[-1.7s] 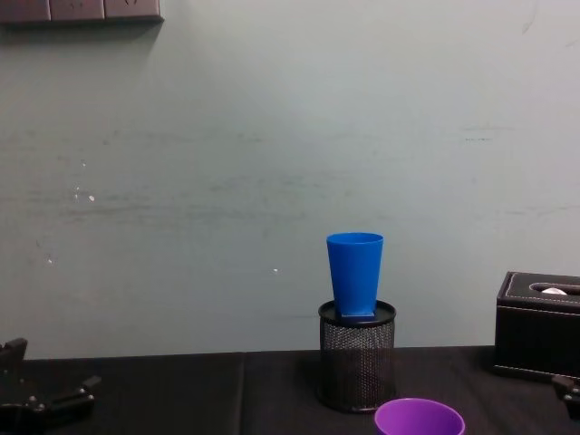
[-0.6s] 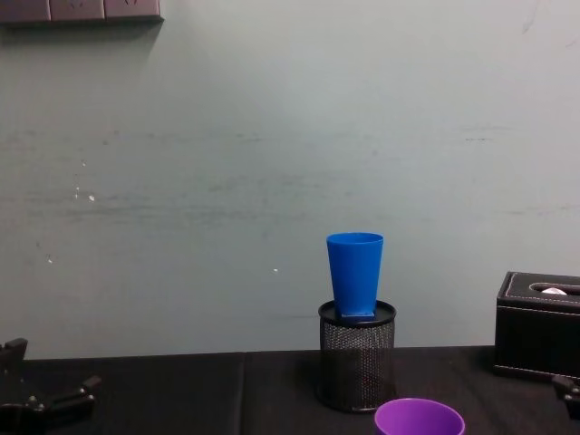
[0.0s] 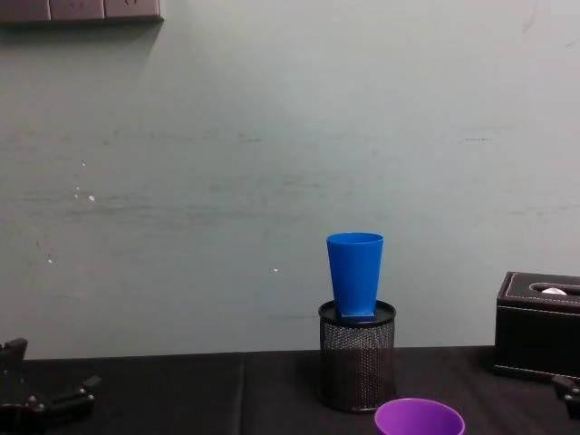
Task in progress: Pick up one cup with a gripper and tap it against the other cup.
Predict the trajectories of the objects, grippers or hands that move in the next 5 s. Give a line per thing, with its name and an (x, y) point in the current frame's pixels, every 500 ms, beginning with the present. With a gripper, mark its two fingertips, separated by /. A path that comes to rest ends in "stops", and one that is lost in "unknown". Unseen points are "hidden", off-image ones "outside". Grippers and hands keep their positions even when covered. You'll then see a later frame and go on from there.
robot's right gripper: (559, 388)/outside (559, 388)/outside (559, 388)/outside (559, 388)/outside (542, 357)/outside (556, 412)/outside outside/(539, 411) outside/(483, 424) outside/(449, 419) outside/(439, 408) outside/(421, 402)

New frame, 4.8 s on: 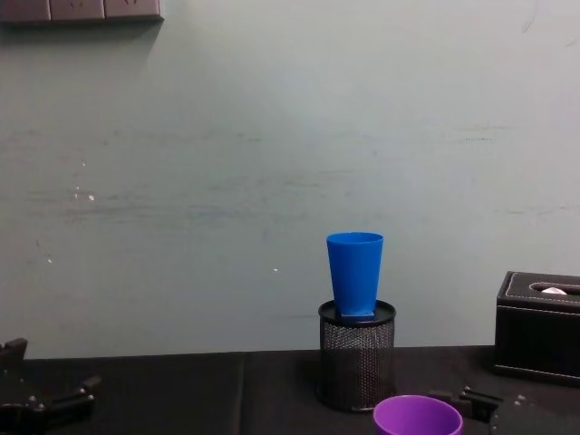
purple plastic cup: (418, 418) (418, 418) (418, 419) (416, 382) (414, 337) (412, 292) (405, 275) stops
robot's right gripper: outside/(427, 403) outside/(418, 403) outside/(415, 407) outside/(414, 407) (394, 350)/(416, 322) (390, 267)/(416, 248) (381, 250)/(407, 232) stops

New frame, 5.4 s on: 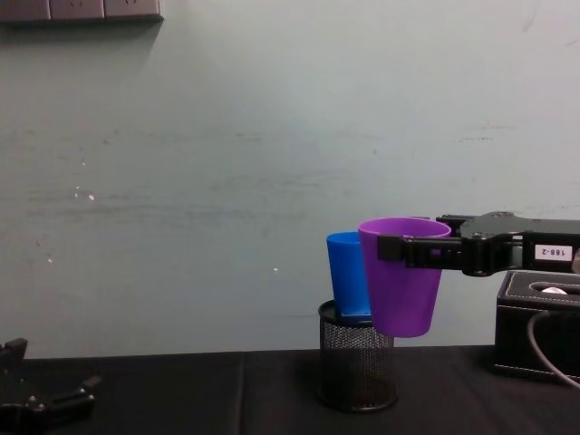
purple plastic cup: (403, 274) (403, 274) (403, 274) (402, 274) (397, 277) (389, 273) (380, 261) (377, 256) (367, 247) (361, 240) (360, 239)
robot's right gripper: (380, 248)/(406, 230) (380, 248)/(406, 230) (380, 248)/(406, 230) (380, 248)/(406, 230) (374, 253)/(401, 234) (364, 251)/(393, 234) (357, 236)/(387, 220) (354, 231)/(386, 218) (343, 223)/(375, 212) (339, 214)/(371, 203) (339, 214)/(372, 206)

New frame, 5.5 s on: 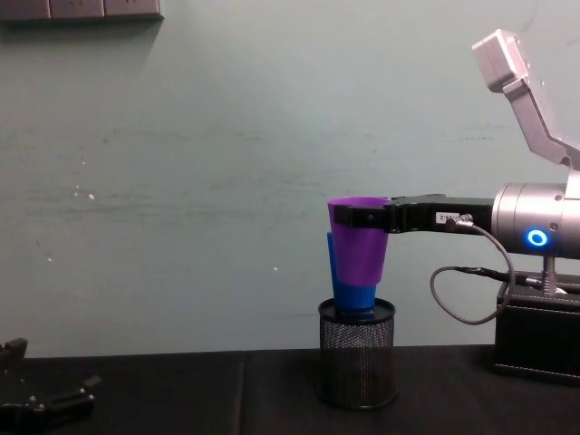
purple plastic cup: (359, 239) (359, 239) (359, 239) (359, 239) (358, 239) (357, 239) (358, 243) (369, 265) (395, 298) (414, 352) (420, 375)
robot's right gripper: (338, 213)/(370, 205) (337, 214)/(369, 206) (338, 214)/(370, 206) (338, 214)/(370, 206) (338, 214)/(370, 206) (338, 214)/(370, 206) (331, 218)/(363, 208) (349, 237)/(379, 224) (373, 278)/(397, 253) (396, 340)/(415, 308) (401, 386)/(421, 348)

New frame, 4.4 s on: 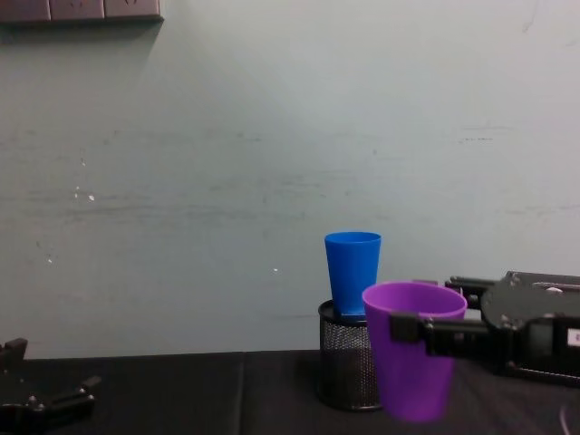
purple plastic cup: (413, 347) (419, 371) (425, 394) (426, 404) (425, 410) (428, 415) stops
robot's right gripper: (392, 329)/(412, 298) (402, 378)/(421, 341) (403, 411)/(425, 371) (403, 423)/(426, 388) (402, 431)/(424, 397) outside/(423, 401) outside/(429, 395) (395, 417)/(428, 370) (431, 308)/(483, 289) (472, 328)/(541, 316) (478, 346)/(549, 334)

